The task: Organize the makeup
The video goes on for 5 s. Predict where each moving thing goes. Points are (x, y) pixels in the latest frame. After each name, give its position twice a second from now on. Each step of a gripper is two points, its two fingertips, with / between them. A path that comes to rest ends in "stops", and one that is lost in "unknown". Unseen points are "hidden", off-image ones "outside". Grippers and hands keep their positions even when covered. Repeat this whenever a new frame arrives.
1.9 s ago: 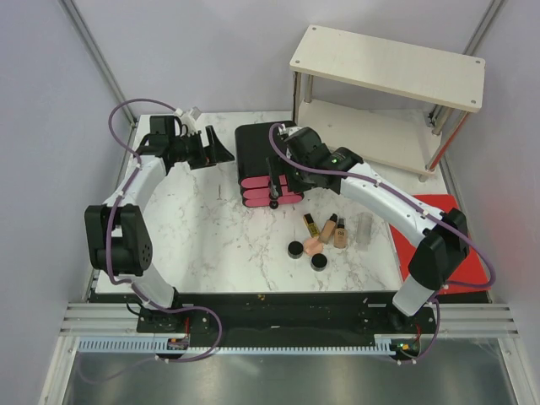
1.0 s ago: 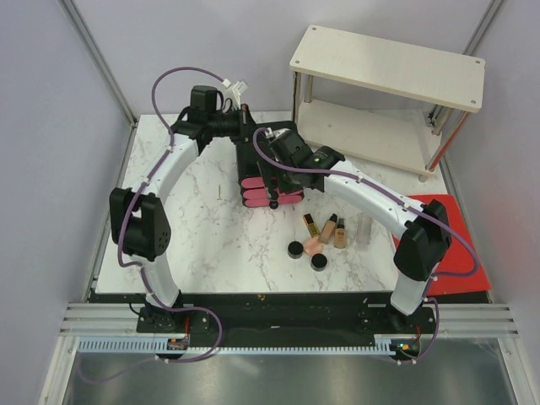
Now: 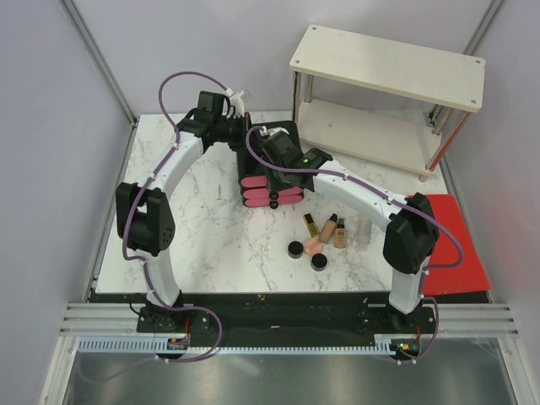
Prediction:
pink drawer with black knob: (269, 161) (271, 173) (272, 184) (273, 196) stops
clear plastic bottle: (364, 231) (364, 231) (364, 231) (364, 231) (364, 231) (364, 231) (364, 231) (363, 231) (360, 198) hidden hidden
robot's right gripper: (269, 186)/(278, 184) (270, 195)/(279, 193) (275, 212)/(282, 208) (279, 241)/(280, 240) (281, 240)/(295, 230) (329, 207)/(346, 206) (347, 220)/(370, 223) (355, 231)/(370, 234) (352, 207)/(365, 208) (322, 165)/(335, 159) (284, 179)/(292, 166)

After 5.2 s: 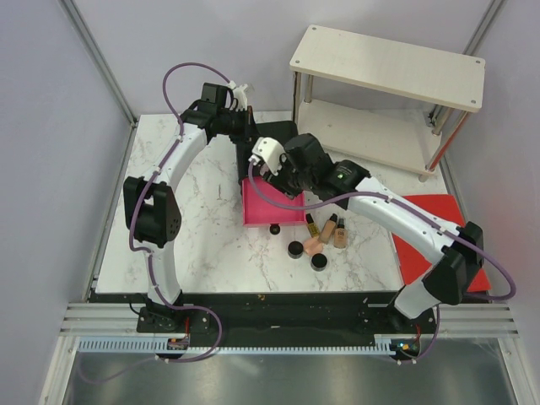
clear plastic bottle: hidden hidden (274, 197) (274, 201) (269, 216) stops
robot's right gripper: (278, 185)/(285, 172) (271, 206)/(276, 193) (268, 203)/(273, 190) (268, 197)/(276, 180) (299, 181)/(320, 160) (331, 207)/(355, 201) (329, 238)/(348, 236) (335, 243)/(350, 242) (340, 235)/(351, 235) (324, 177)/(335, 174) (287, 184)/(295, 175)

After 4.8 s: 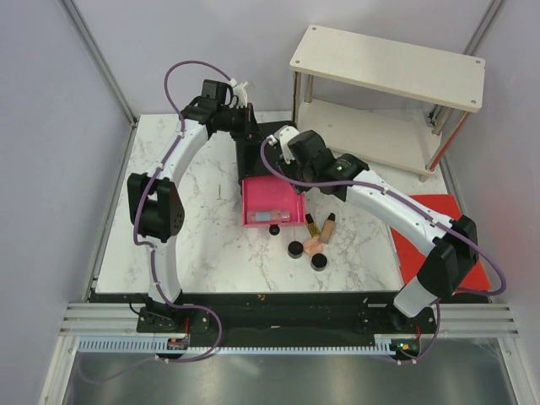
slim beige foundation bottle: (327, 229) (327, 229) (327, 229) (327, 229) (327, 229) (327, 229) (327, 229) (327, 230) (328, 215) (327, 169) hidden
robot's right gripper: (293, 182)/(303, 174) (277, 190)/(285, 180) (273, 203)/(280, 193) (274, 200)/(285, 184) (280, 181)/(297, 164) (322, 186)/(346, 185) (315, 224)/(334, 224) (320, 230)/(335, 231) (328, 223)/(338, 223) (323, 167)/(333, 164) (287, 174)/(293, 164)

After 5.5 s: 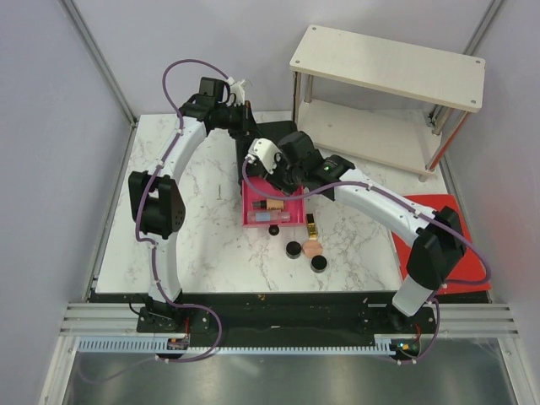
pink drawer with black knob: (273, 199) (273, 199) (273, 199) (273, 199) (273, 199) (273, 199) (273, 199) (273, 199) (271, 196) (269, 176) (268, 158)
clear plastic bottle: (269, 216) (269, 216) (269, 216) (269, 216) (269, 216) (269, 216) (269, 216) (269, 216) hidden (266, 181) hidden
robot's right gripper: (275, 186)/(280, 176) (271, 193)/(277, 180) (265, 190)/(274, 173) (260, 188)/(273, 179) (278, 221)/(291, 214) (280, 229)/(286, 227) (279, 244)/(279, 244) (289, 230)/(289, 230) (287, 228)/(287, 228) (282, 200)/(282, 200) (279, 177)/(279, 177)

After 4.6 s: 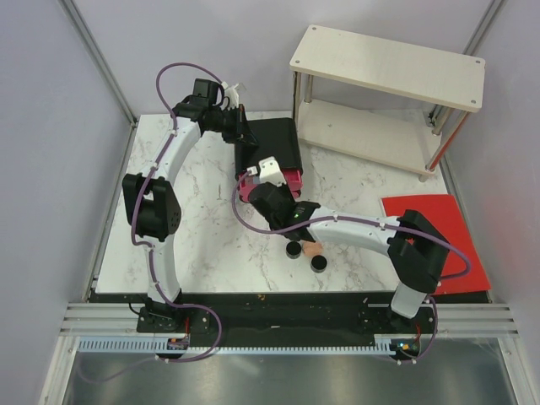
pink drawer with black knob: (269, 171) (267, 157) (267, 157) (263, 158) (262, 158) (262, 158) (262, 158) (262, 158) (262, 158) (262, 156) (263, 153)
robot's right gripper: (281, 191)/(281, 191) (279, 178)/(279, 178) (278, 167)/(292, 164) (281, 170)/(296, 173) (284, 182)/(284, 182) (291, 191)/(291, 191) (297, 173)/(297, 173) (299, 156)/(299, 156) (276, 196)/(276, 196) (283, 179)/(283, 179) (298, 176)/(298, 176)

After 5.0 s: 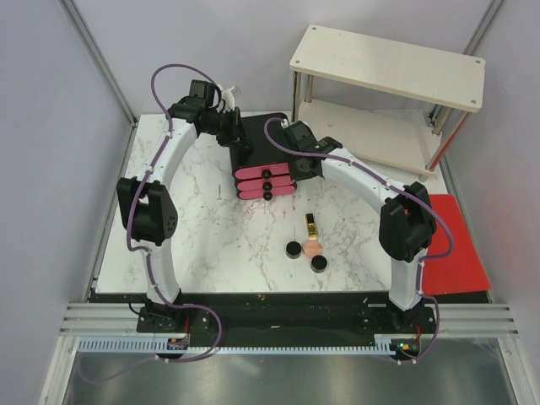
pink drawer with black knob: (264, 165) (264, 165) (264, 165) (264, 165) (264, 165) (264, 166) (265, 174) (267, 184) (267, 188) (267, 192) (267, 192)
robot's right gripper: (298, 176)/(298, 176) (287, 192)/(295, 190) (265, 202)/(275, 197) (262, 190)/(275, 184) (263, 187)/(272, 183) (264, 189)/(272, 185) (266, 198)/(274, 194) (271, 211)/(278, 207) (275, 224)/(279, 221) (282, 229)/(291, 222) (297, 247)/(310, 236)

